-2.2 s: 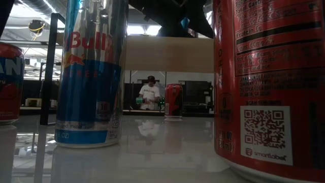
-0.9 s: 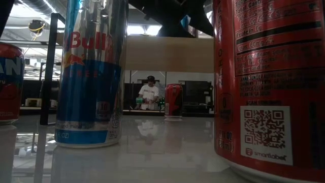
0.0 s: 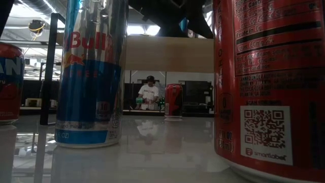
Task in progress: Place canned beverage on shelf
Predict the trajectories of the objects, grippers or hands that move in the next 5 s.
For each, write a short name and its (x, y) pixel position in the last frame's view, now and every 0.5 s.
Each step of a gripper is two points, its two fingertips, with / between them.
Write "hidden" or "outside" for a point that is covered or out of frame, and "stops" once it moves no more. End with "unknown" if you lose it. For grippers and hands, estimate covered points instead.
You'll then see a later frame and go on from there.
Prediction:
robot's left gripper: (200, 48)/(212, 39) (200, 48)/(212, 39) (200, 48)/(212, 39) (199, 48)/(212, 39) (195, 48)/(208, 40) (191, 48)/(204, 39) (191, 47)/(204, 38) (194, 45)/(207, 34) (198, 38)/(211, 25) (210, 1)/outside (201, 30)/(217, 19)
robot's right gripper: (250, 3)/(245, 23) outside/(248, 23) outside/(236, 15) outside/(222, 18) outside/(233, 17) outside/(247, 19) outside/(249, 22) outside/(249, 23) outside/(249, 23) outside/(249, 23) (254, 1)/(251, 24)

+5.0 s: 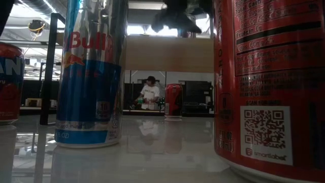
robot's left gripper: (201, 30)/(217, 19) (199, 43)/(215, 34) (194, 46)/(209, 38) (204, 52)/(219, 43) (199, 22)/(213, 11) outside outside outside outside (108, 10)/outside (98, 34)/(107, 30)

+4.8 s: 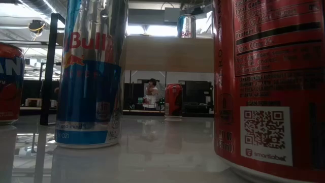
robot's left gripper: (98, 27)/(110, 21) (96, 41)/(102, 39) (99, 59)/(101, 57) (97, 70)/(94, 66) (99, 71)/(92, 70) (103, 70)/(94, 68) (105, 78)/(95, 77) (98, 88)/(86, 88) (102, 87)/(93, 89) stops

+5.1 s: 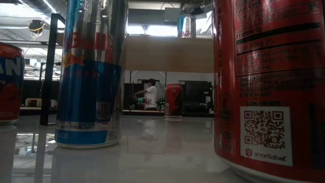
robot's left gripper: (100, 87)/(95, 89) (103, 75)/(100, 75) (107, 44)/(106, 44) (114, 20)/(116, 17) (112, 7)/outside (108, 16)/(117, 5) (109, 17)/(118, 7) (109, 18)/(119, 7) (111, 18)/(121, 6) stops

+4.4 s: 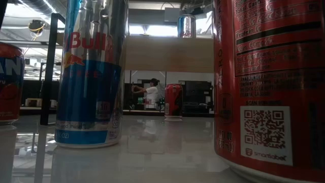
robot's left gripper: (111, 18)/(122, 7) (111, 19)/(123, 6) (109, 14)/outside (111, 7)/outside outside outside outside outside stops
robot's right gripper: (256, 1)/(253, 24) (256, 1)/(253, 24) (256, 1)/(253, 24) (257, 1)/(253, 25) (257, 1)/(253, 25) outside/(246, 12) outside outside outside outside outside/(180, 7)

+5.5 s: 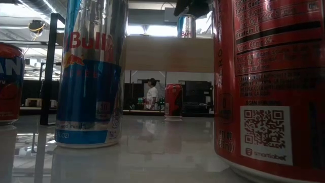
blue and silver Red Bull can: (187, 39) (187, 39) (187, 39) (187, 39) (188, 38) (196, 37) (199, 36) (199, 34) stops
robot's right gripper: (175, 12)/(183, 23) (175, 16)/(183, 26) (179, 18)/(186, 27) (179, 23)/(185, 32) (181, 26)/(184, 31) (190, 22)/(190, 29) (196, 23)/(193, 29) (196, 20)/(192, 27) (195, 22)/(188, 28) stops

